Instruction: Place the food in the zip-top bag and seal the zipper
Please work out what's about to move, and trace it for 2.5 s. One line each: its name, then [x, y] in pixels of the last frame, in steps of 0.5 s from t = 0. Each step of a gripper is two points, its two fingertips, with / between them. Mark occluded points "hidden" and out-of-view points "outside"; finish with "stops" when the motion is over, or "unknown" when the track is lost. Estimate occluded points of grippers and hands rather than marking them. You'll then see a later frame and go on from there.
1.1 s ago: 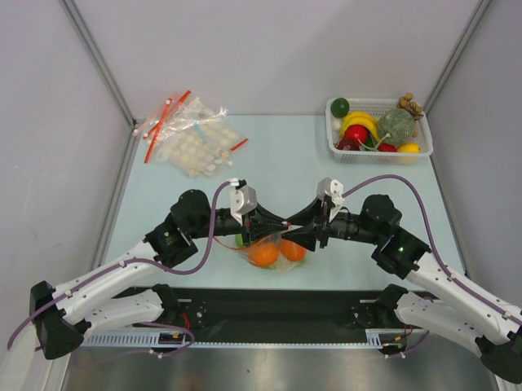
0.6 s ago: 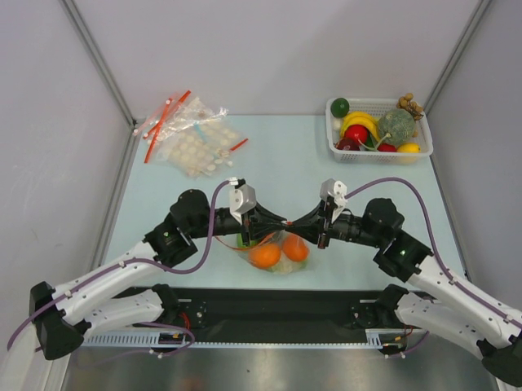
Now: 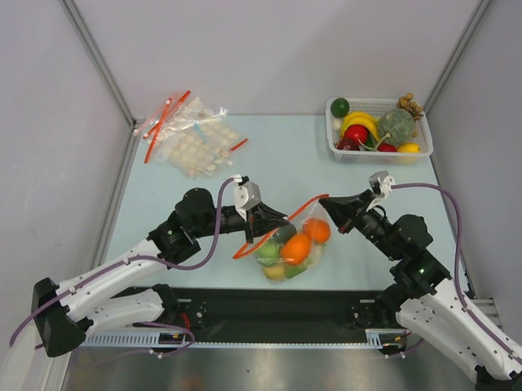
zip-top bag of toy produce: [288, 243] [326, 222] [329, 222] [314, 224] [307, 211] [301, 200]
robot's left gripper: [289, 220]/[289, 221] [287, 218]/[288, 219] [284, 210]/[285, 211] [255, 187]/[274, 202] [217, 178]/[245, 183] [216, 180]/[243, 184]
robot's right gripper: [322, 197]/[322, 197] [369, 188]/[369, 188] [377, 192]/[377, 192] [359, 183]/[382, 193] [374, 175]/[396, 191] [376, 176]/[397, 193]

